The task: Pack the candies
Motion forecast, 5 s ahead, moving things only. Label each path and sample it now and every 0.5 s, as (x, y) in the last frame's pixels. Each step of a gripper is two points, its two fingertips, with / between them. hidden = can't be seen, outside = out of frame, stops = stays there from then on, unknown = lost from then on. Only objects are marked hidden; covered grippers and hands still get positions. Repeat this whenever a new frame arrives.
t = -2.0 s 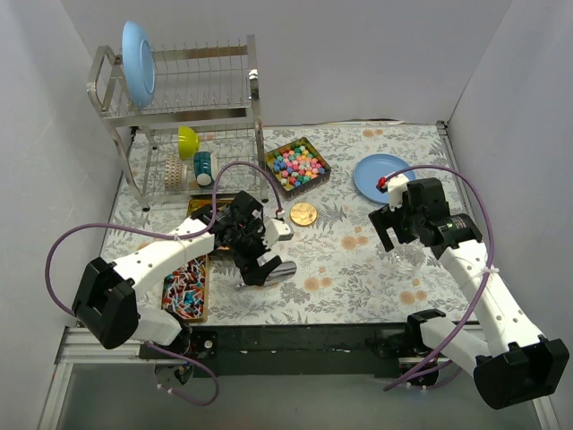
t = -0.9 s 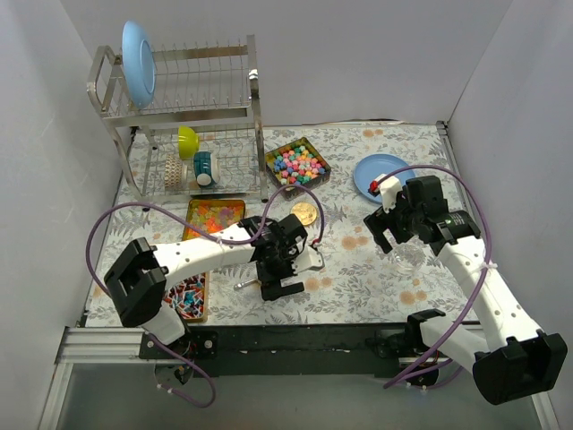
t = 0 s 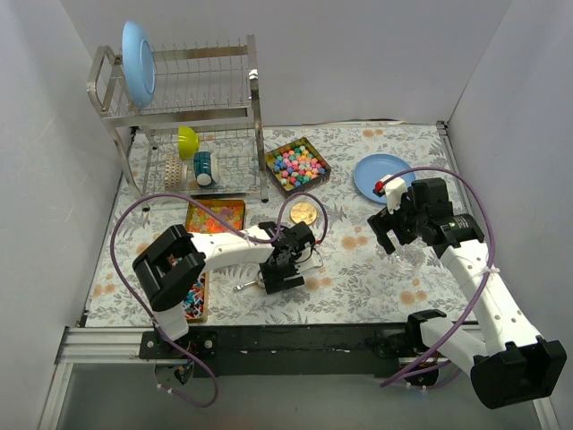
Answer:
metal scoop: (269, 274) (273, 244) (289, 191) (293, 183) (294, 175) (289, 168) (289, 168) (316, 171) (324, 179) (317, 186) (313, 202)
robot's left gripper: (264, 268)/(270, 290) (271, 242)/(282, 255) (287, 186)/(297, 198) (293, 181)/(300, 189) (294, 175)/(301, 182) (289, 169)/(297, 173) (288, 167)/(296, 171) (270, 160)/(288, 168) (279, 154)/(289, 156) (295, 175)/(299, 175) (289, 198)/(290, 198)
robot's right gripper: (379, 240)/(405, 220) (373, 228)/(397, 207) (343, 216)/(354, 197) (312, 213)/(314, 197) (294, 204)/(296, 190) (289, 200)/(289, 193) (288, 195)/(288, 195) (330, 177)/(330, 176) (338, 198)/(338, 197) (336, 195)/(336, 194) (336, 204)/(337, 198)

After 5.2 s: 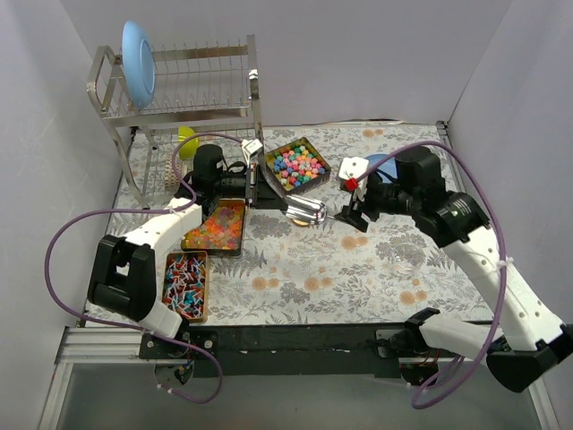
metal scoop: (312, 212) (311, 213) (308, 208) (304, 203) (301, 203) (298, 204) (292, 205) (284, 204) (282, 205) (284, 210) (286, 210)
clear glass jar: (407, 257) (407, 257) (407, 257) (407, 257) (407, 257) (390, 268) (362, 279) (332, 286) (317, 287) stops
robot's left gripper: (288, 206)/(288, 206) (287, 209)/(287, 208) (282, 205)/(283, 204) (278, 203)/(278, 202) (274, 203)/(275, 202) (271, 204)/(272, 204) (268, 206)/(268, 205) (261, 206)/(261, 205) (258, 206)/(258, 205) (260, 209)/(260, 209) (261, 210)/(261, 209)
robot's right gripper: (334, 215)/(342, 185) (324, 216)/(328, 192) (355, 210)/(362, 191) (401, 255)/(408, 239) (405, 257)/(408, 248) (392, 267)/(392, 267) (352, 289)/(352, 289) (320, 288)/(320, 287) (302, 267)/(302, 265) (309, 230)/(309, 207) (304, 224)/(305, 205)

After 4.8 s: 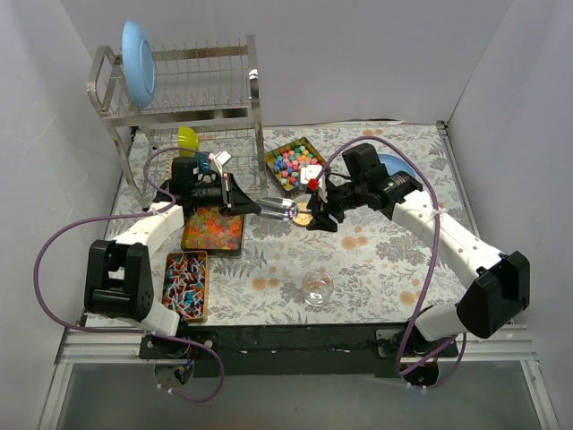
metal scoop: (286, 210) (286, 211) (286, 210) (306, 201) (355, 182) (373, 184) (374, 190) (378, 190) (384, 191) (388, 190) (390, 185)
round gold lid: (304, 214) (304, 214) (304, 214) (304, 214) (304, 214) (304, 214) (314, 214) (328, 212) (340, 210) (346, 209) (351, 211)
robot's left gripper: (260, 209)/(261, 208) (261, 209)/(261, 209) (261, 209)/(262, 209) (257, 209)/(264, 204) (300, 204)/(311, 211) (292, 210)/(293, 211) (293, 214)/(294, 215) (315, 213)/(316, 214) (331, 215)/(332, 216) (326, 197)/(327, 197) (340, 218)/(341, 219)
robot's right gripper: (306, 227)/(306, 207) (304, 224)/(305, 211) (303, 216)/(303, 210) (319, 207)/(320, 203) (371, 194)/(374, 192) (386, 196)/(389, 194) (384, 203)/(387, 201) (383, 209)/(386, 207) (393, 208)/(396, 206) (395, 206)/(399, 205) (396, 203)/(399, 202)

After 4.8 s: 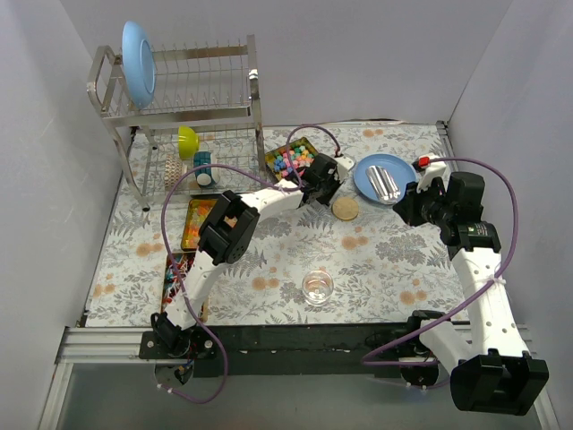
metal scoop: (388, 189) (393, 181) (396, 177) (397, 176) (397, 177) (396, 180) (385, 175) (357, 173) (338, 179) (329, 185) (322, 191)
round gold lid: (346, 209) (357, 214) stops
square tin of multicolored star candies: (297, 168) (297, 168) (297, 168) (298, 168) (302, 178) (308, 198) (309, 213) stops
robot's left gripper: (330, 198)/(331, 199) (355, 234)/(356, 235) (306, 182)/(320, 193) (299, 175)/(311, 185) (304, 197)/(306, 198) (310, 235)/(310, 236) (299, 236)/(302, 247) (271, 197)/(286, 207) (264, 231)/(265, 231) (272, 234)/(273, 234) (278, 247)/(279, 247)
robot's right gripper: (395, 205)/(399, 204) (400, 197)/(404, 196) (403, 193)/(406, 192) (403, 192)/(407, 191) (403, 193)/(407, 192) (402, 196)/(406, 195) (398, 198)/(401, 197) (366, 172)/(367, 168) (352, 183)/(351, 179) (345, 168)/(343, 165) (341, 172)/(338, 170)

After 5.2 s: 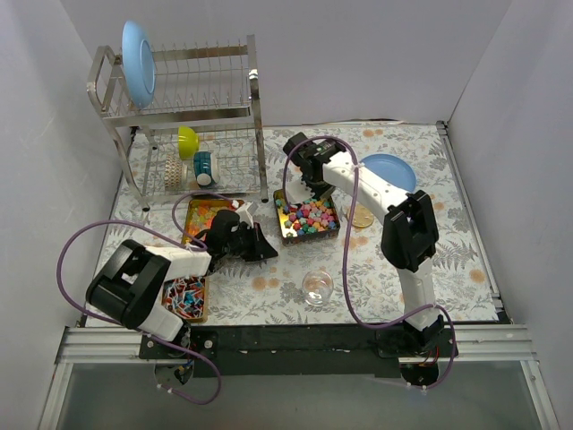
metal scoop: (321, 195) (321, 200) (324, 205) (326, 211) (312, 214) (313, 218) (315, 215) (318, 213) (321, 212) (320, 206) (333, 230)
robot's left gripper: (277, 253)/(278, 253) (284, 253)/(284, 253) (288, 251)/(289, 251) (290, 250)/(291, 250) (291, 250)/(291, 250) (288, 251)/(289, 251) (278, 237)/(280, 237) (277, 238)/(279, 238) (276, 242)/(278, 242) (269, 232)/(272, 233) (264, 225)/(268, 226)
robot's right gripper: (339, 175)/(337, 172) (339, 183)/(336, 181) (340, 190)/(338, 187) (341, 197)/(339, 194) (326, 208)/(324, 206) (322, 224)/(321, 221) (322, 223)/(321, 220) (323, 224)/(322, 221) (331, 220)/(331, 217) (339, 210)/(339, 206) (356, 237)/(357, 233)

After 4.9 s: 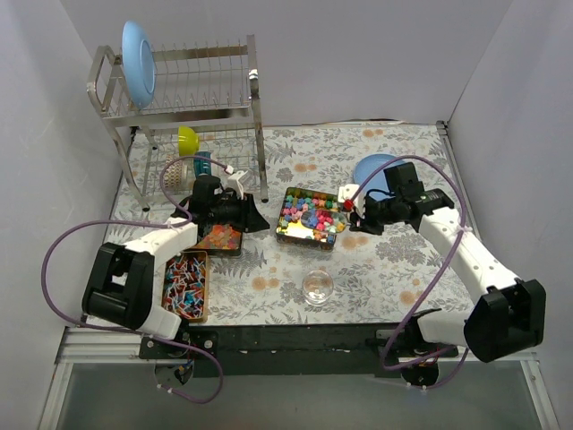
metal scoop: (328, 220) (347, 258) (344, 267) (337, 271) (335, 235) (337, 201) (326, 205) (314, 211) (314, 212) (319, 210) (324, 211)
robot's left gripper: (266, 224)/(269, 225) (262, 227)/(267, 229) (261, 224)/(265, 226) (261, 223)/(266, 225) (263, 224)/(268, 226) (266, 234)/(267, 234) (271, 241)/(272, 241) (278, 236)/(278, 236) (282, 232)/(283, 232) (272, 235)/(273, 235) (268, 232)/(271, 232)
robot's right gripper: (350, 228)/(350, 225) (370, 260)/(370, 257) (367, 263)/(366, 260) (365, 259)/(364, 256) (364, 227)/(363, 224) (359, 193)/(358, 190) (353, 195)/(352, 192) (339, 201)/(338, 198) (327, 215)/(326, 213) (334, 207)/(334, 204) (346, 220)/(346, 217)

